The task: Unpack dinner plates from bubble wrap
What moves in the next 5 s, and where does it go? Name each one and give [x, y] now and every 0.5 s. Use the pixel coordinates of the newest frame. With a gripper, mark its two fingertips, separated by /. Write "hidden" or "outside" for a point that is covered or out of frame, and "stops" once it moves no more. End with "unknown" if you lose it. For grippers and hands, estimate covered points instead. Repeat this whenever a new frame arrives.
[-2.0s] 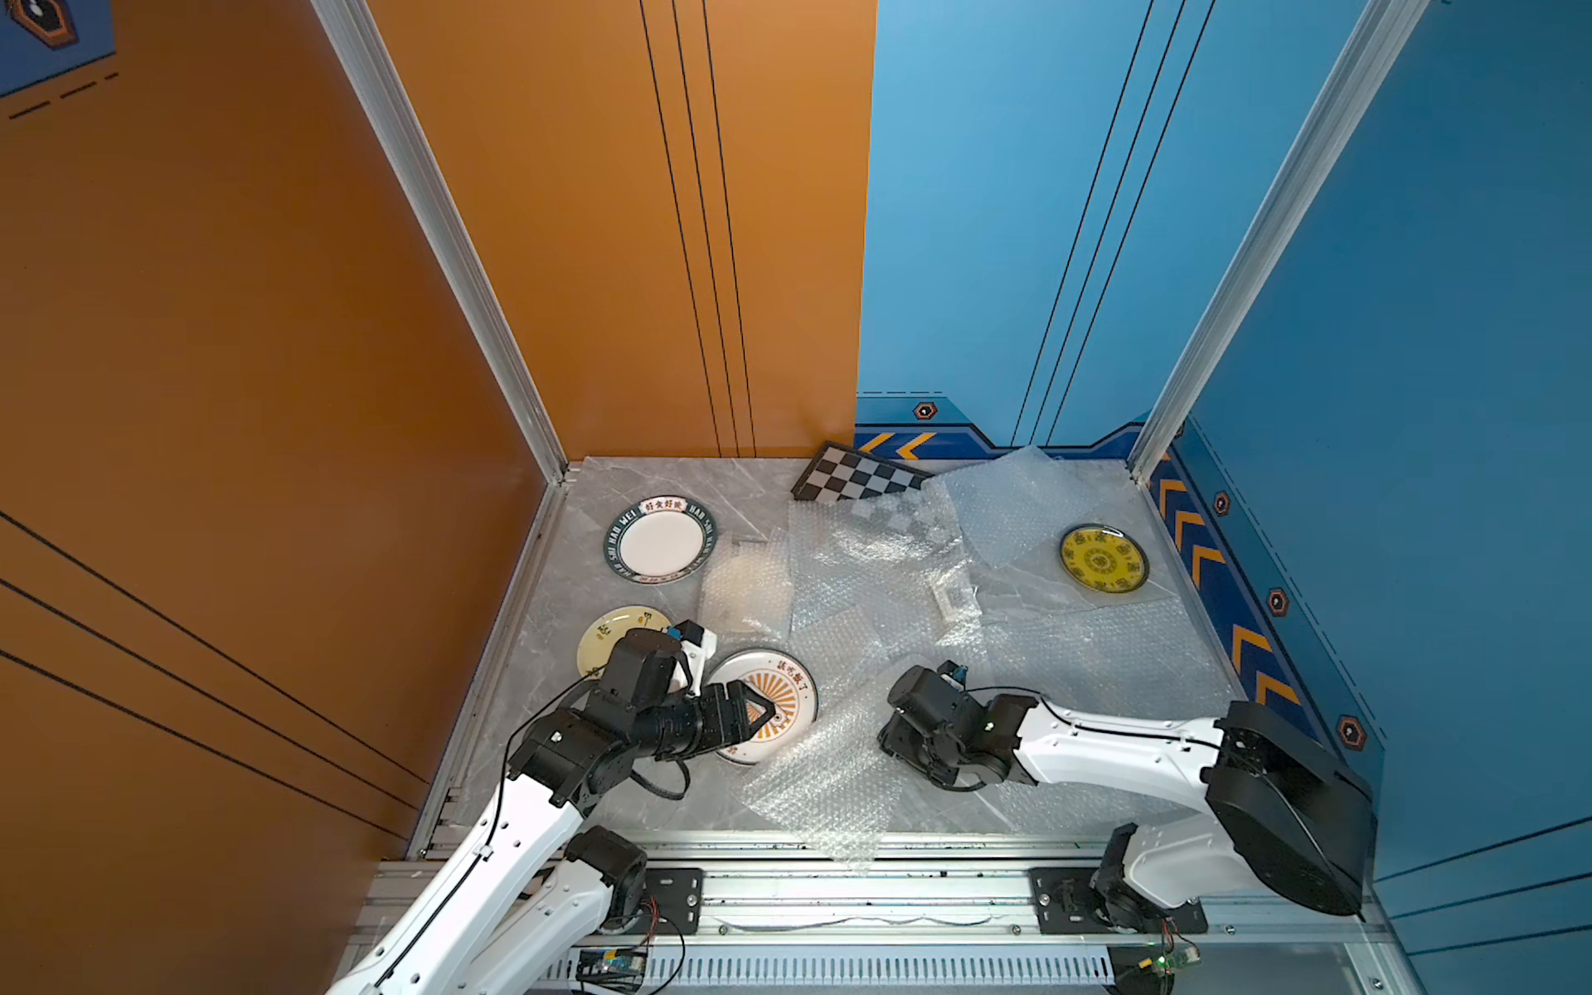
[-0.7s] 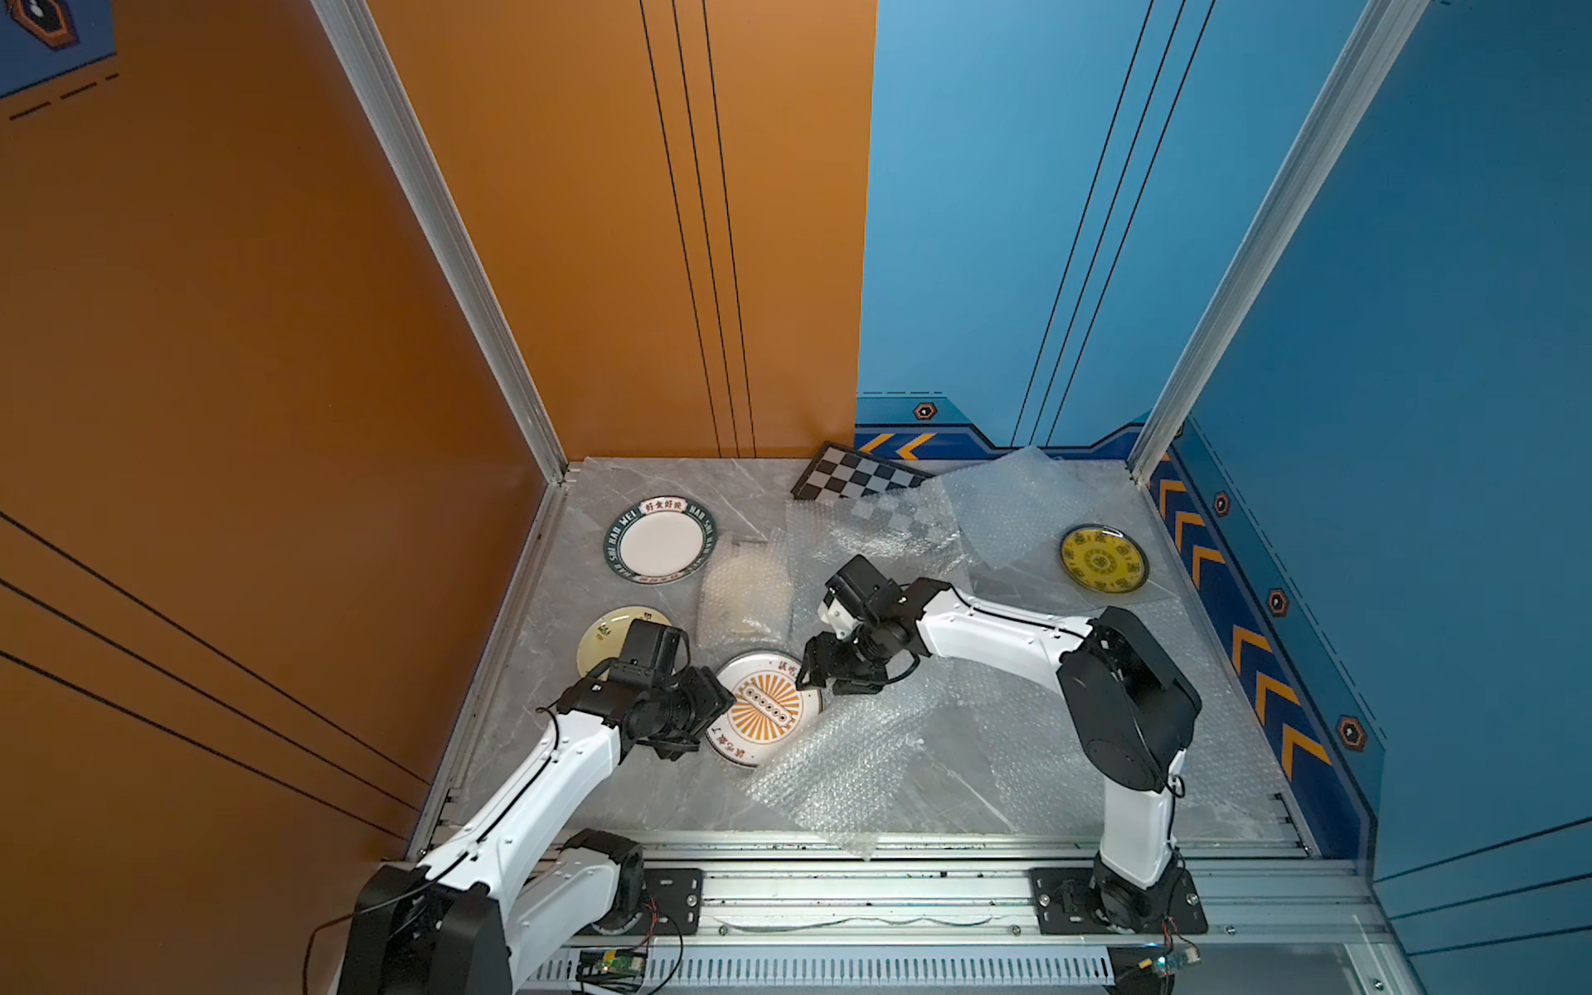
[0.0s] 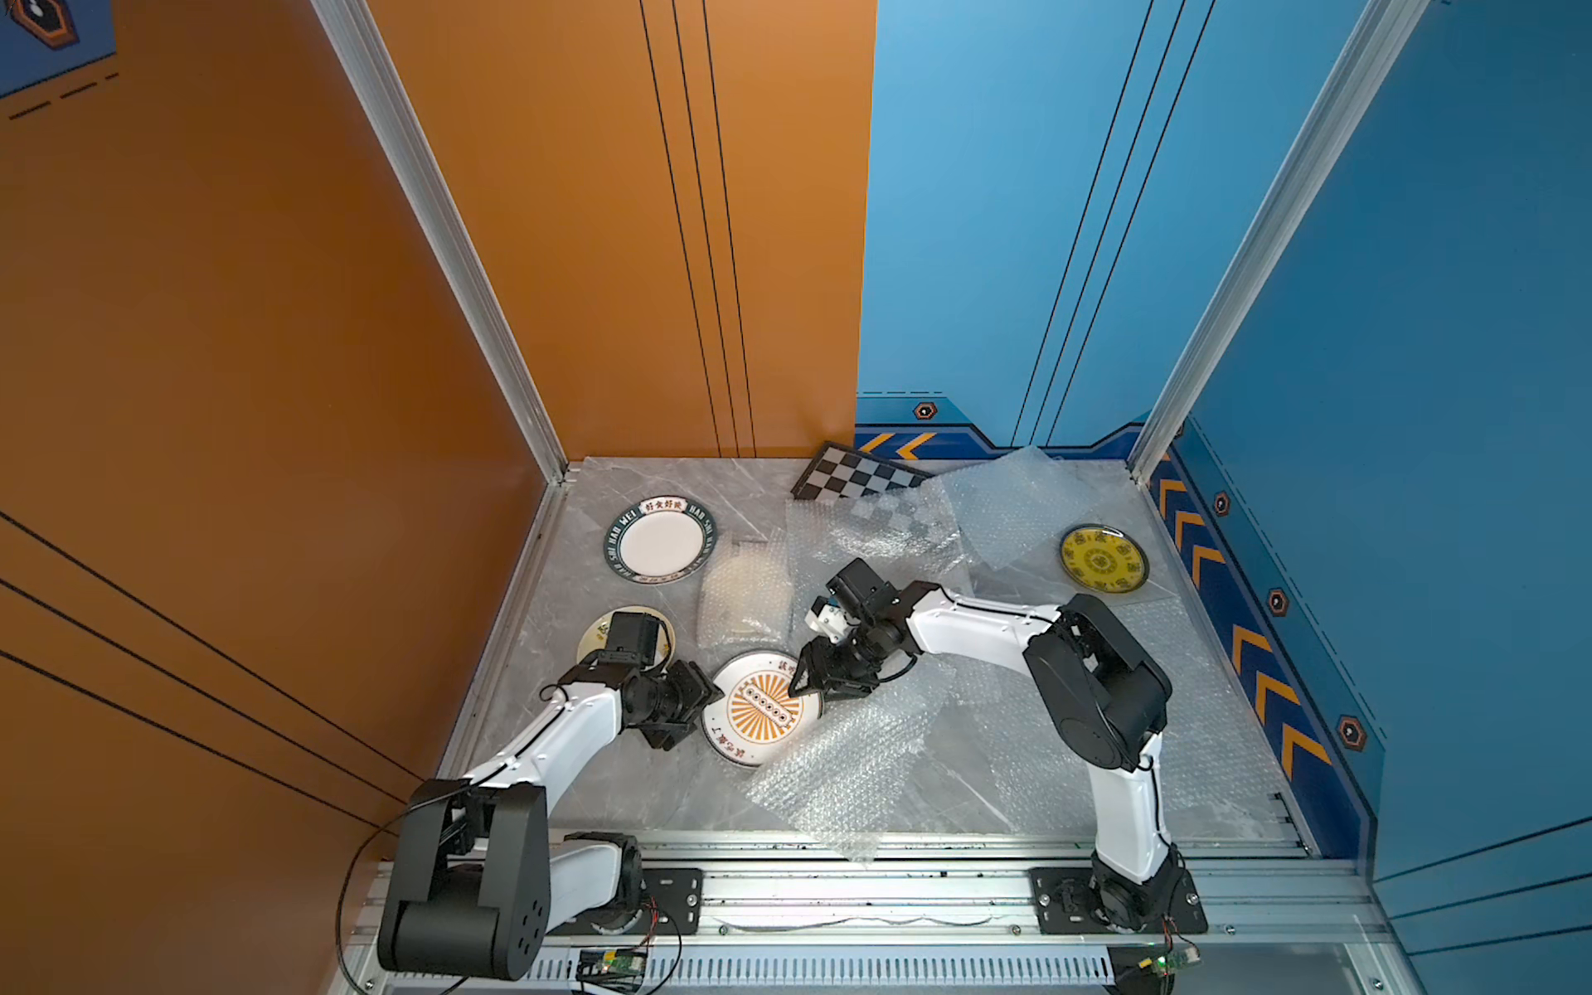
white plate with orange sunburst: [761, 704] [756, 696] [764, 679] [709, 721] [670, 750] [652, 759] [637, 766] stops
large bubble wrap sheet: [858, 709] [858, 709] [858, 709] [858, 709] [858, 709] [858, 709] [858, 709] [858, 709] [869, 698] [901, 688] [905, 689]
robot's left gripper: [696, 724]/[722, 694] [705, 717]/[726, 693] [694, 703]/[721, 672] [676, 611]/[711, 585] [642, 613]/[682, 583] [640, 617]/[682, 586] [649, 617]/[689, 586] [665, 622]/[704, 590] [682, 631]/[718, 600] [684, 631]/[720, 600] [669, 640]/[704, 606]
robot's right gripper: [790, 694]/[818, 699] [782, 691]/[794, 694] [793, 673]/[797, 674] [764, 677]/[768, 677] [685, 757]/[688, 757] [660, 753]/[682, 757] [685, 725]/[718, 730] [751, 719]/[785, 726] [816, 685]/[848, 697] [860, 650]/[892, 664] [792, 605]/[831, 616]

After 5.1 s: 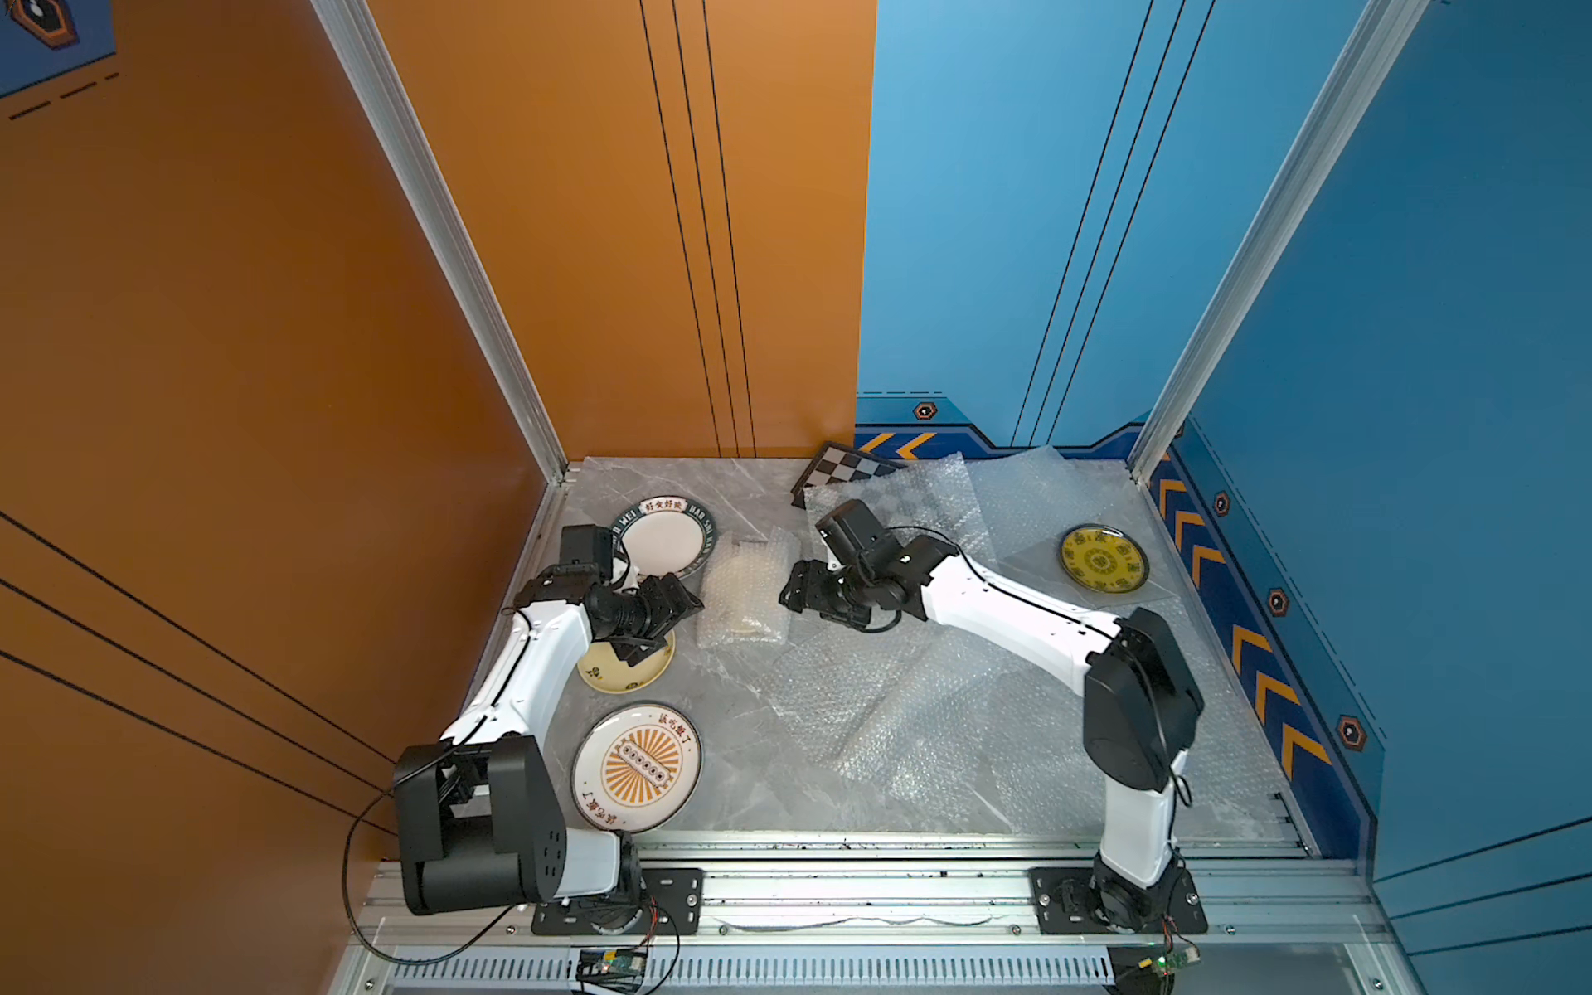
robot's left gripper: [668, 639]/[702, 606] [658, 656]/[694, 620] [647, 673]/[685, 637] [660, 655]/[696, 625] [691, 616]/[731, 601] [695, 620]/[731, 613] [715, 622]/[716, 621] [703, 595]/[704, 595] [712, 617]/[713, 617] [712, 609]/[713, 609] [710, 589]/[710, 589]
robot's right gripper: [782, 599]/[822, 610] [768, 615]/[804, 627] [762, 618]/[767, 620] [782, 598]/[810, 606] [768, 571]/[797, 577] [777, 596]/[805, 606] [768, 580]/[793, 592] [757, 595]/[757, 595] [765, 624]/[773, 629] [763, 634]/[765, 635] [817, 621]/[817, 622]

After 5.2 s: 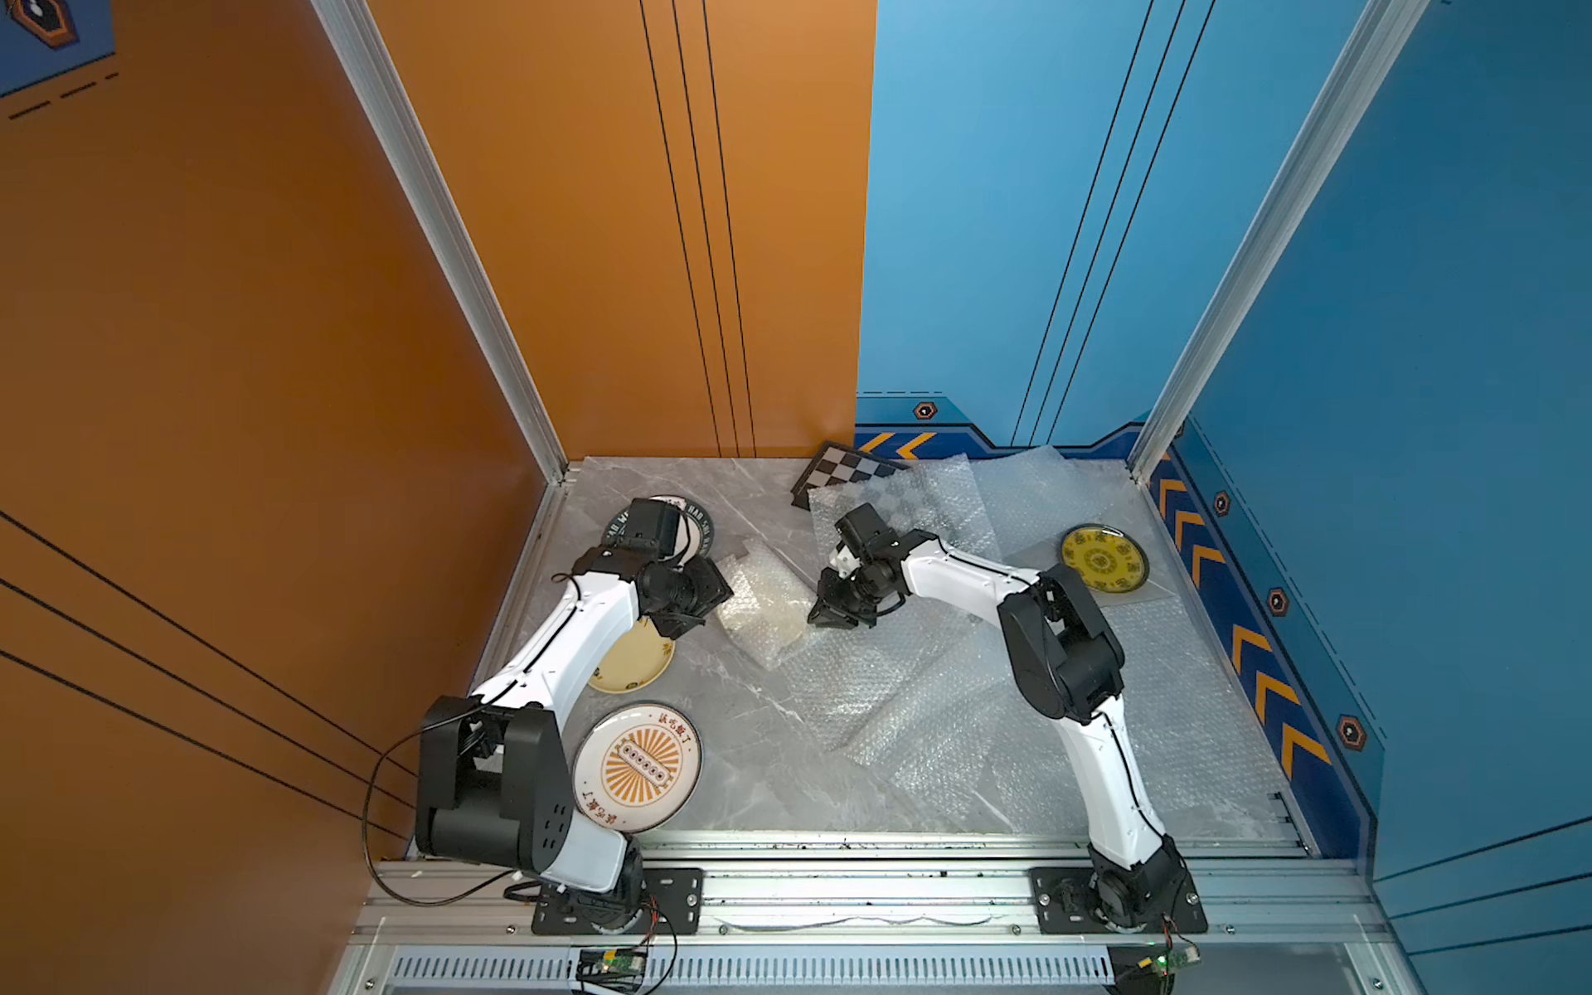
cream plate with dark patch: [764, 599] [756, 599] [759, 599] [759, 599] [759, 599] [759, 599] [772, 597] [795, 592] [804, 591] stops
small bubble wrap sheet: [766, 604] [761, 607] [764, 607] [764, 607] [764, 607] [764, 607] [776, 604] [798, 598] [807, 593] stops
robot's left gripper: [701, 617]/[731, 592] [685, 650]/[711, 619] [710, 592]/[730, 569] [728, 567]/[747, 548] [739, 576]/[754, 562] [744, 583]/[757, 570] [748, 583]/[757, 576] [771, 596]/[775, 594] stops
robot's right gripper: [808, 620]/[816, 623] [774, 619]/[798, 629] [744, 605]/[769, 618] [799, 614]/[836, 605] [773, 641]/[807, 611] [788, 635]/[816, 606] [795, 596]/[796, 595] [834, 573]/[835, 573] [828, 565]/[829, 565] [807, 544]/[807, 545] [796, 512]/[812, 533]

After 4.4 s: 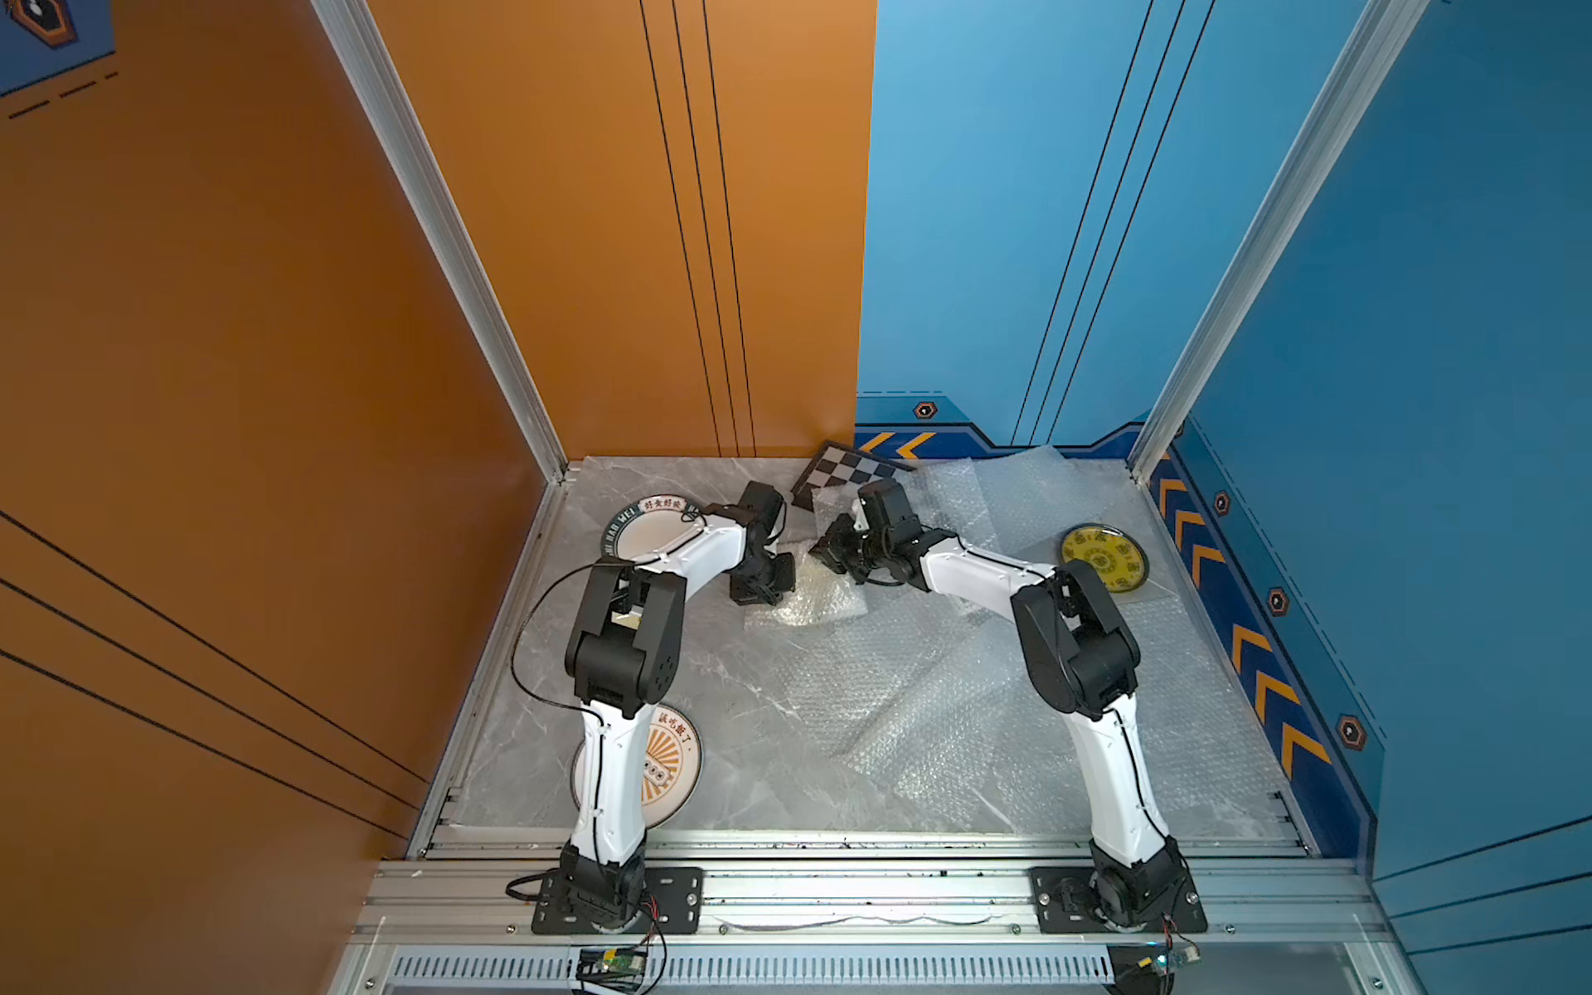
robot's left gripper: [782, 603]/[782, 603] [783, 600]/[784, 600] [777, 605]/[778, 605] [773, 591]/[779, 588] [789, 631]/[790, 630] [769, 627]/[769, 627] [764, 630]/[764, 630] [761, 624]/[761, 624] [760, 603]/[760, 603] [758, 572]/[759, 571] [770, 600]/[771, 600]
robot's right gripper: [810, 547]/[811, 548] [793, 527]/[803, 543] [811, 524]/[835, 539] [793, 593]/[814, 603] [796, 579]/[815, 589] [782, 588]/[799, 595] [783, 571]/[799, 577] [768, 576]/[778, 581] [772, 553]/[772, 554] [778, 571]/[779, 571] [775, 577]/[775, 577]

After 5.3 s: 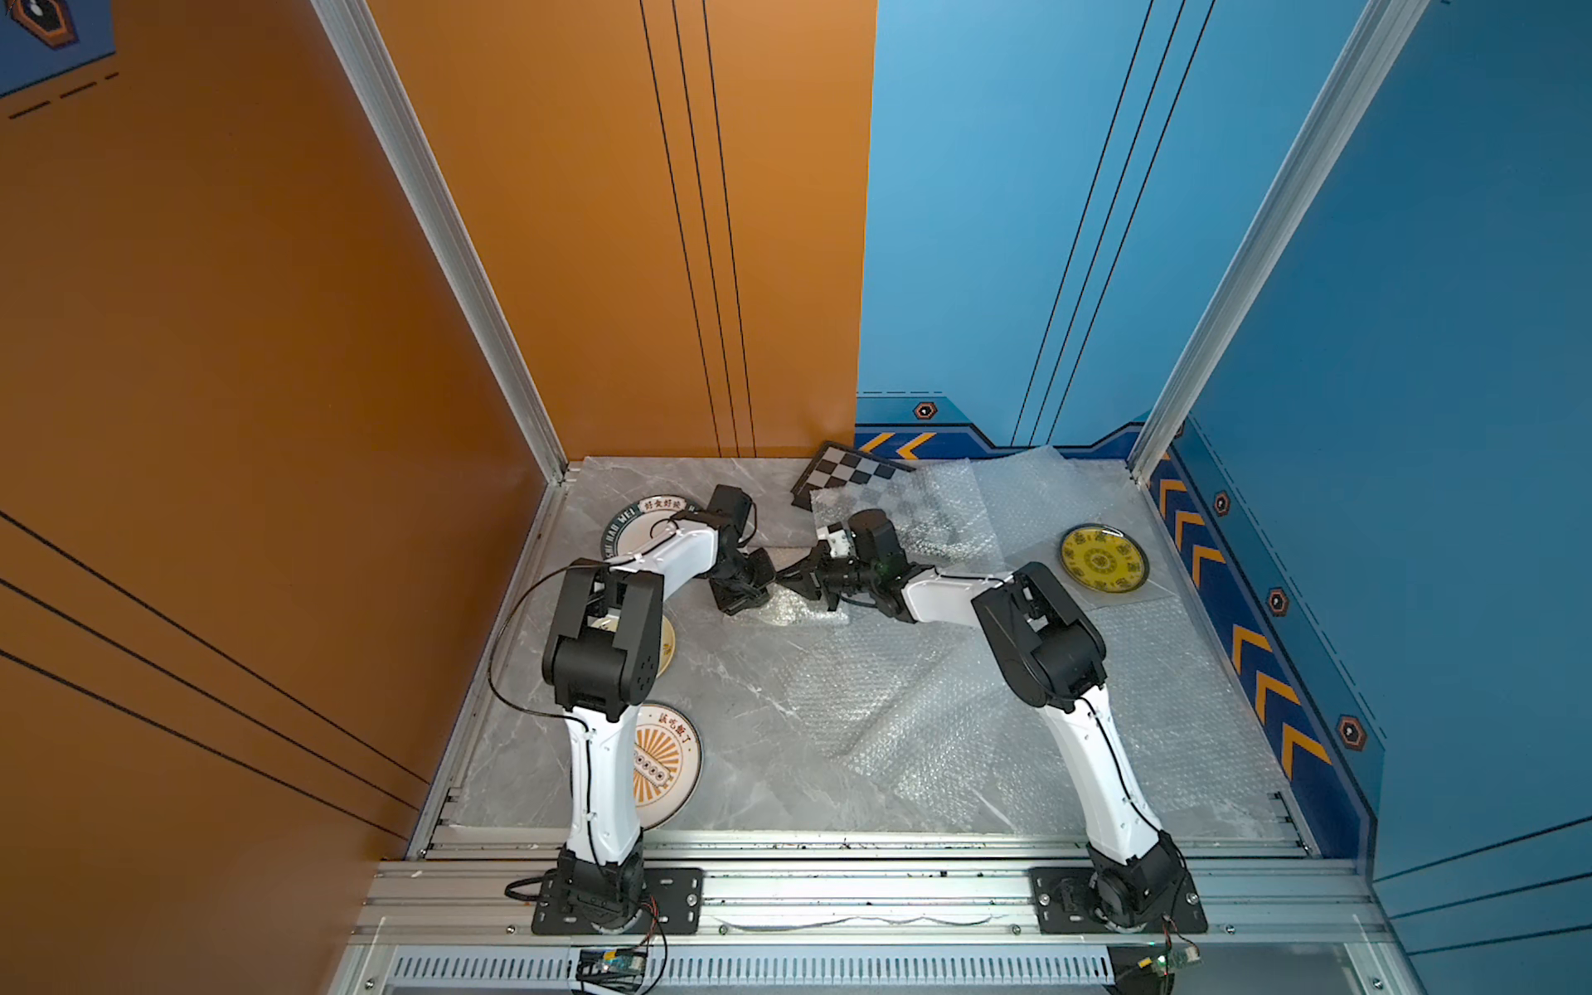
small bubble wrap sheet: [791, 585] [796, 585] [800, 578] [806, 572] [801, 572] [801, 574] [801, 575] [801, 575] [801, 575] [805, 575] [866, 570]
robot's left gripper: [769, 603]/[769, 603] [768, 601]/[769, 601] [770, 599]/[771, 598] [773, 595]/[774, 595] [774, 556]/[782, 552] [733, 570]/[741, 564] [727, 582]/[736, 575] [718, 590]/[732, 577] [714, 618]/[750, 577] [755, 603]/[755, 602] [879, 575]/[880, 575]
robot's right gripper: [774, 575]/[775, 575] [784, 543]/[784, 544] [809, 521]/[809, 527] [843, 434]/[849, 465] [821, 512]/[838, 531] [805, 600]/[818, 608] [773, 674]/[794, 674] [802, 601]/[833, 603] [783, 617]/[818, 615] [872, 587]/[910, 597] [933, 572]/[968, 591]

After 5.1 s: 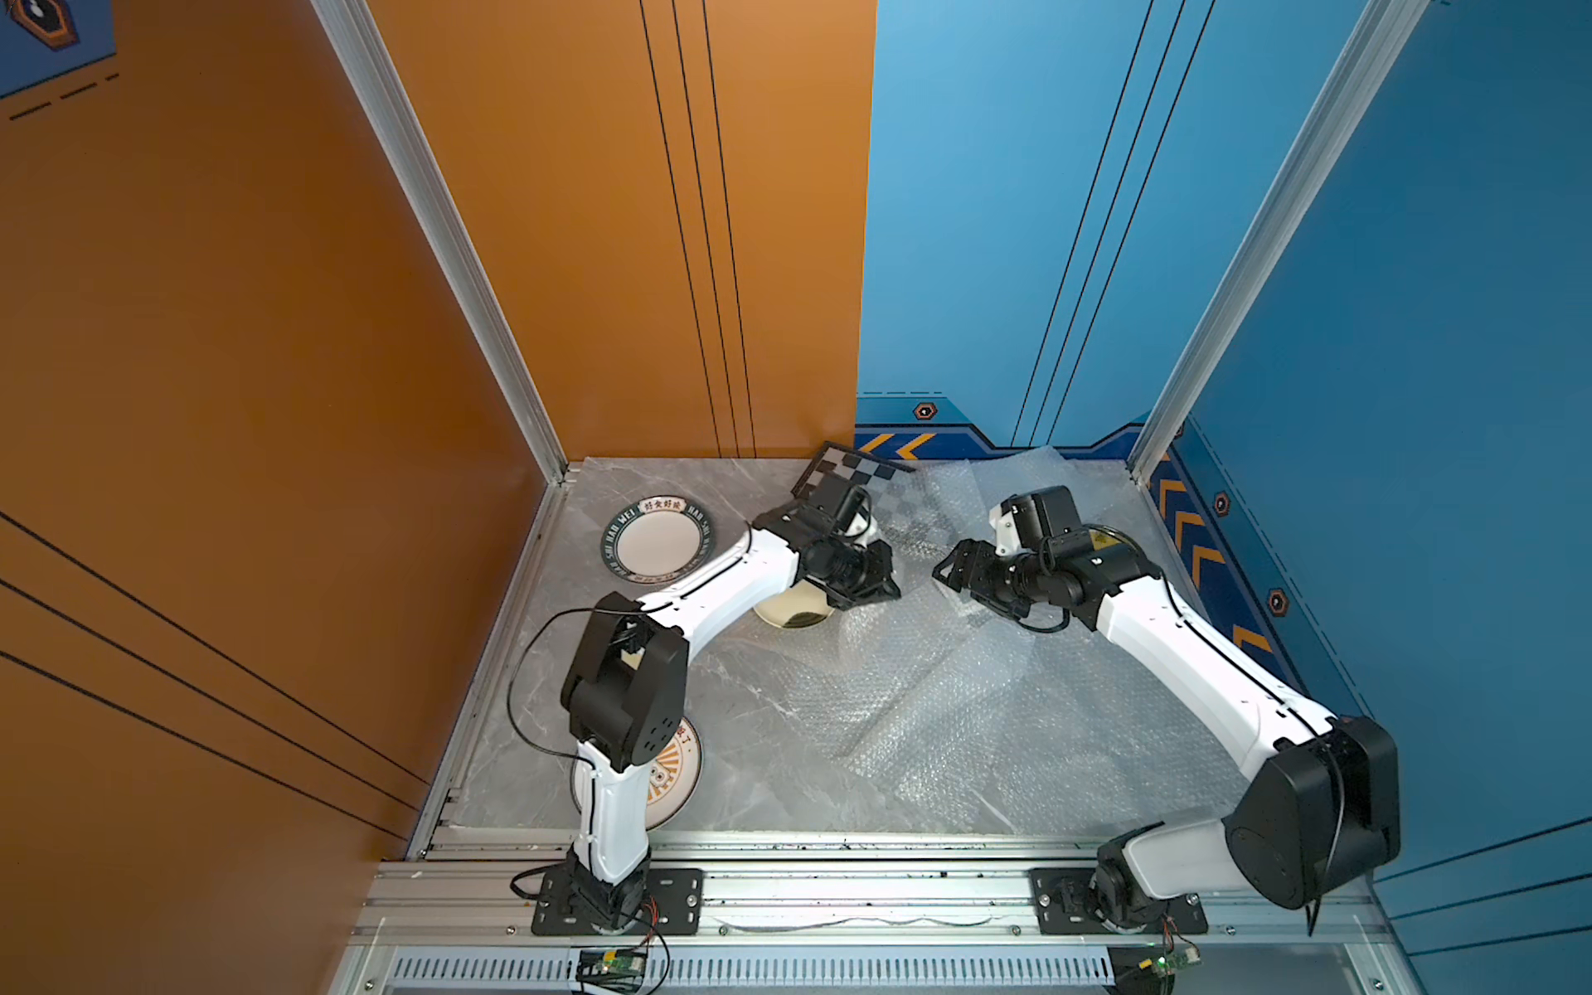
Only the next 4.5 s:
small bubble wrap sheet: [876, 570] [893, 574] [913, 569] [923, 567] stops
robot's left gripper: [898, 593]/[898, 593] [922, 628]/[923, 628] [935, 607]/[945, 604] [928, 575]/[960, 563] [757, 547]/[782, 520] [749, 580]/[771, 559] [741, 600]/[761, 582] [746, 599]/[765, 582] [753, 595]/[771, 580] [762, 599]/[775, 588]
robot's right gripper: [934, 572]/[969, 591] [951, 584]/[985, 607] [951, 572]/[985, 597] [953, 523]/[986, 548] [857, 520]/[886, 538] [815, 575]/[838, 588] [827, 587]/[850, 600] [827, 594]/[849, 606] [819, 590]/[838, 601] [811, 582]/[826, 592]

